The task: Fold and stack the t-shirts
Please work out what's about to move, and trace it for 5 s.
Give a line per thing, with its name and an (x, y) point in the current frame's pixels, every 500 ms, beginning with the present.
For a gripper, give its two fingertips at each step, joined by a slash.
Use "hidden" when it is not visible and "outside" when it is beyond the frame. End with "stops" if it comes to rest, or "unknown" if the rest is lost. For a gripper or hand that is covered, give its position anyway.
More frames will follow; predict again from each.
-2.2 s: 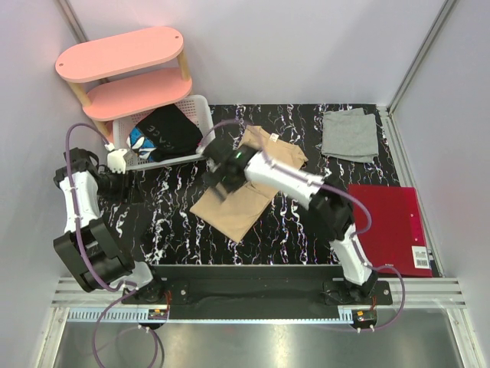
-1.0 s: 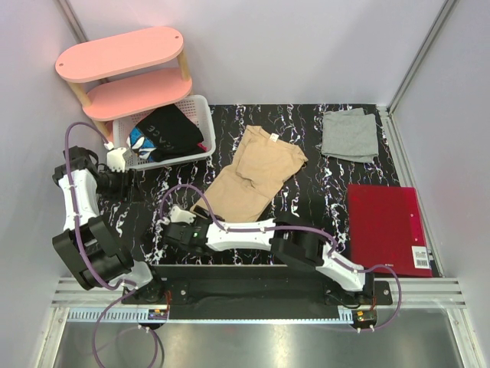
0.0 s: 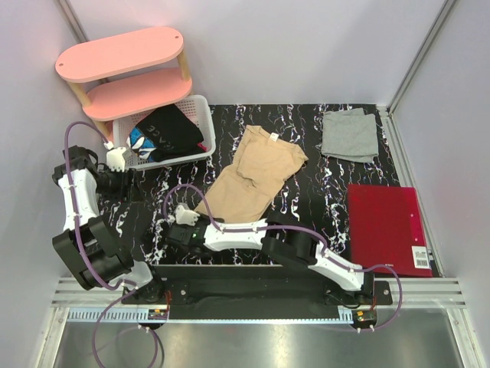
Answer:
tan t-shirt: (248, 182) (237, 199) (233, 204) (234, 196) (238, 194) (241, 191) stops
robot's left gripper: (128, 197)/(142, 199) (127, 195)/(141, 197) (126, 195)/(141, 197) (125, 193)/(139, 195) (126, 193)/(141, 195) (128, 193)/(143, 196) (137, 198)/(151, 203) (183, 201)/(193, 210) (206, 197)/(215, 204) (212, 199)/(220, 205) (220, 206)/(226, 215)
robot's right gripper: (221, 221)/(222, 220) (198, 235)/(198, 234) (192, 233)/(192, 232) (218, 197)/(219, 196) (239, 179)/(240, 178) (248, 172)/(249, 172) (252, 168)/(270, 162) (257, 146)/(277, 148) (237, 162)/(250, 173) (255, 178)/(268, 190) (258, 179)/(270, 190)

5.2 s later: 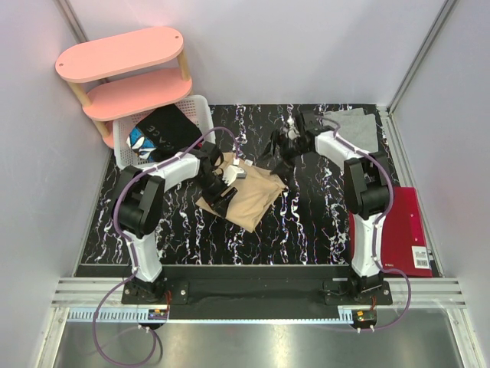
tan t-shirt: (242, 192) (242, 192) (244, 195) (248, 201) (249, 201) (250, 201) (250, 202) (249, 202) (248, 202) (246, 202) (243, 203)
robot's left gripper: (219, 208)/(225, 217) (218, 208)/(225, 216) (211, 195)/(219, 202) (209, 184)/(217, 193) (219, 209)/(225, 220) (223, 217)/(229, 227) (224, 217)/(229, 228) (220, 194)/(227, 205) (222, 203)/(229, 212) stops
robot's right gripper: (257, 162)/(270, 173) (252, 166)/(263, 178) (260, 190)/(273, 201) (263, 186)/(280, 195) (251, 168)/(266, 178) (246, 173)/(259, 185) (247, 169)/(261, 182) (275, 171)/(289, 184) (267, 178)/(279, 190) (252, 192)/(262, 201) (248, 196)/(253, 200)

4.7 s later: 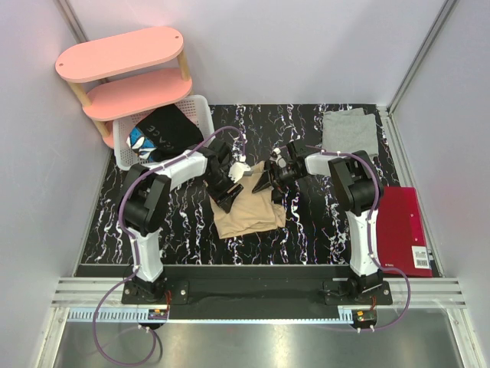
tan t-shirt: (246, 202) (242, 203) (250, 195) (294, 146) (327, 131) (348, 127) (350, 134) stops
robot's left gripper: (222, 203)/(229, 212) (222, 203)/(229, 212) (214, 199)/(222, 208) (187, 187)/(197, 197) (182, 200)/(192, 209) stops
robot's right gripper: (253, 193)/(261, 202) (246, 198)/(248, 200) (252, 194)/(252, 194) (294, 135)/(294, 136) (322, 114)/(322, 114) (351, 115)/(351, 115) (362, 119)/(370, 132) (368, 97)/(380, 115) (340, 129)/(348, 146) (340, 123)/(349, 141) (311, 116)/(320, 134)

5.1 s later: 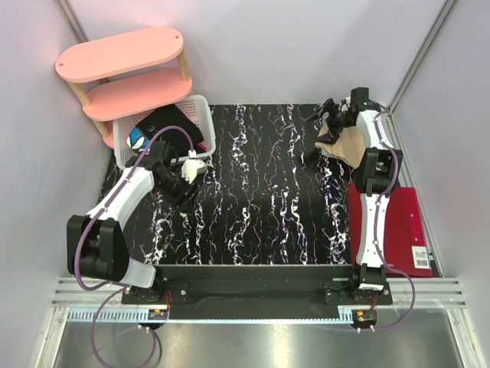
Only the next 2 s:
robot's left gripper: (183, 203)/(192, 212) (183, 203)/(192, 212) (183, 202)/(192, 211) (178, 194)/(189, 202) (172, 180)/(186, 189)
robot's right gripper: (305, 122)/(314, 140) (311, 119)/(318, 137) (346, 105)/(349, 125) (341, 108)/(344, 127) (290, 104)/(311, 108)

